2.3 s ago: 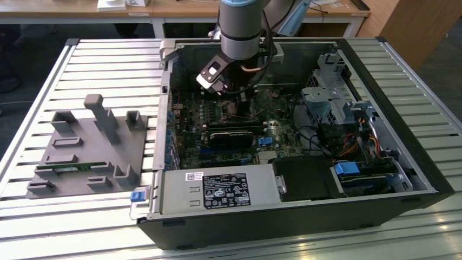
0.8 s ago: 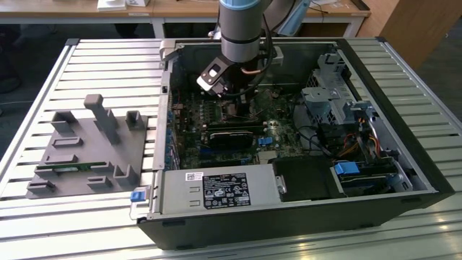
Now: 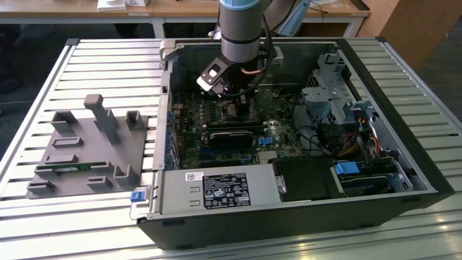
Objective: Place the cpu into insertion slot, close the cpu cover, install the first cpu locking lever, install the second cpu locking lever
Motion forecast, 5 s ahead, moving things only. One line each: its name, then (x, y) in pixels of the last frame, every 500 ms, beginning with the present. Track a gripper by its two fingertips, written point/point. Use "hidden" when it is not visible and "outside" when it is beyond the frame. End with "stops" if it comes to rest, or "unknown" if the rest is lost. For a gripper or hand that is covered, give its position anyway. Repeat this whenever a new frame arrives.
gripper: (239, 122)/(236, 109) (239, 123)/(236, 108) (239, 122)/(236, 107) (239, 121)/(236, 106) (239, 120)/(236, 105) (239, 118)/(237, 104) (239, 116)/(237, 105) (239, 113)/(238, 108) stops

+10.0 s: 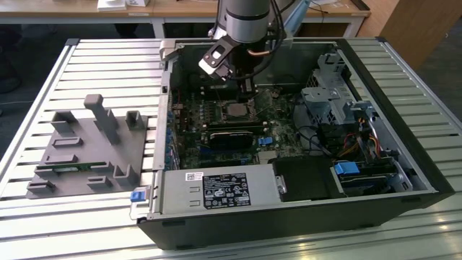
gripper: (242, 106)/(242, 106) (242, 103)/(242, 102) (246, 102)/(246, 102) (247, 102)/(247, 102) (248, 101)/(247, 101) (248, 101)/(247, 101) (249, 101)/(249, 101) (251, 101)/(251, 100) (251, 100)/(251, 100) (254, 100)/(254, 100) (258, 100)/(258, 99)

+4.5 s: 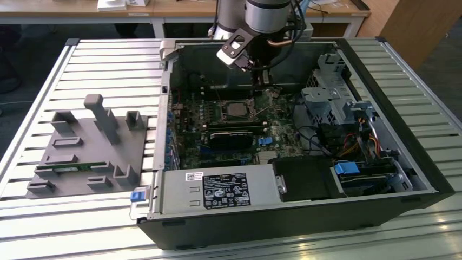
gripper: (254, 100)/(254, 100) (258, 100)/(258, 99) (260, 99)/(260, 98) (262, 99)/(262, 98) (265, 98)/(264, 98) (266, 98)/(266, 98) (268, 98)/(268, 98) (270, 98)/(270, 98) (272, 98)/(272, 98) stops

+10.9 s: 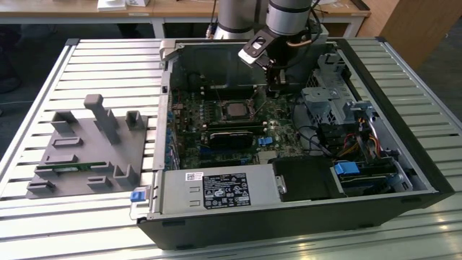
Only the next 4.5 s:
metal CPU socket cover: (258, 99) (256, 99) (255, 98) (253, 98) (249, 101) (245, 103) (241, 106) (237, 108) stops
gripper: (268, 100)/(268, 100) (267, 100)/(267, 100) (264, 100)/(264, 100) (262, 100)/(262, 100) (260, 101)/(260, 100) (258, 101)/(258, 100) (256, 101)/(255, 100) (254, 101)/(253, 101) (251, 101)/(251, 101) (248, 102)/(248, 101)

